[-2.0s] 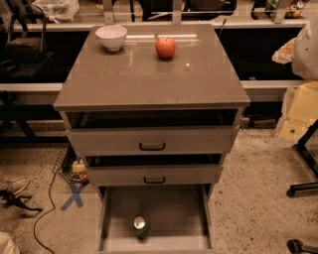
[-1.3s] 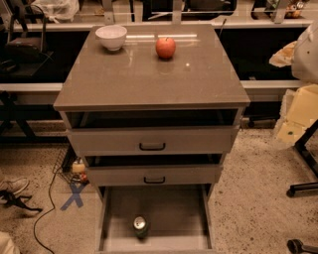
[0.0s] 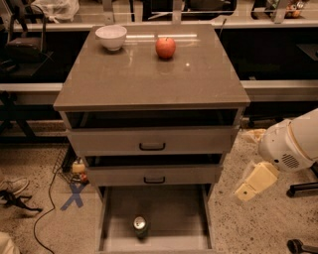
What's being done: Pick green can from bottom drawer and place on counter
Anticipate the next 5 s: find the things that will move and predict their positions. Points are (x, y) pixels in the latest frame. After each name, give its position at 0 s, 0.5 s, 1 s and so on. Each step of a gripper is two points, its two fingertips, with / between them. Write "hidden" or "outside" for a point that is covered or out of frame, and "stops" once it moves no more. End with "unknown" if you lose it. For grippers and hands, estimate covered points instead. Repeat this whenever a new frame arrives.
robot gripper with yellow fingers: (236, 198)/(242, 135) (228, 208)/(238, 150) (221, 217)/(233, 165) (216, 226)/(229, 178) (213, 232)/(226, 185) (198, 237)/(212, 190) (185, 242)/(196, 196) (173, 249)/(183, 204) (169, 249)/(179, 204) (163, 248)/(173, 205) (157, 248)/(167, 206)

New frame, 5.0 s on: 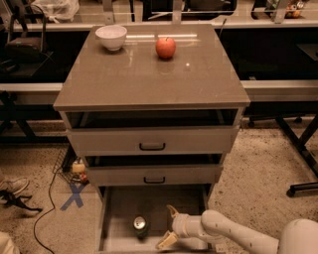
green can: (141, 227) (141, 227) (141, 227) (141, 227) (141, 227) (141, 227) (142, 226) (151, 225) (160, 222) (169, 217) (178, 213)
robot gripper with yellow fingers: (157, 248)/(167, 206) (151, 247)/(162, 206) (147, 246)/(157, 205) (143, 243)/(153, 206) (139, 241)/(148, 206) (136, 238)/(145, 208) (136, 231)/(143, 214) (146, 231)/(152, 213) (156, 229)/(161, 210) (165, 226)/(169, 206) (175, 223)/(178, 202)

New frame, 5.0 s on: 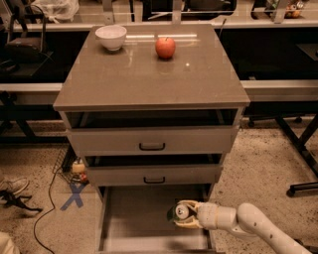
green can: (178, 213) (192, 204) (212, 192) (224, 181) (232, 170) (250, 146) (279, 108) (276, 97) (259, 79) (239, 65) (213, 62)
robot gripper with yellow fingers: (175, 223)/(178, 202) (187, 215)/(190, 193) (209, 206)/(211, 179) (223, 196)/(223, 166) (231, 186)/(233, 155) (248, 164)/(252, 131) (272, 127)/(276, 92) (269, 117)/(273, 82) (254, 99)/(256, 65) (238, 85)/(235, 53) (216, 79)/(205, 51)

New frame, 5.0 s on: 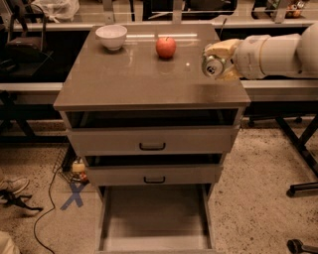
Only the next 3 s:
green can: (213, 62) (205, 62) (200, 63) (193, 69) (187, 69) (182, 69) (176, 68)
robot gripper with yellow fingers: (216, 79)/(205, 51) (208, 78)/(195, 52) (204, 78)/(189, 55) (200, 81)/(182, 62) (195, 79)/(176, 65) (199, 78)/(169, 59) (202, 77)/(162, 52)

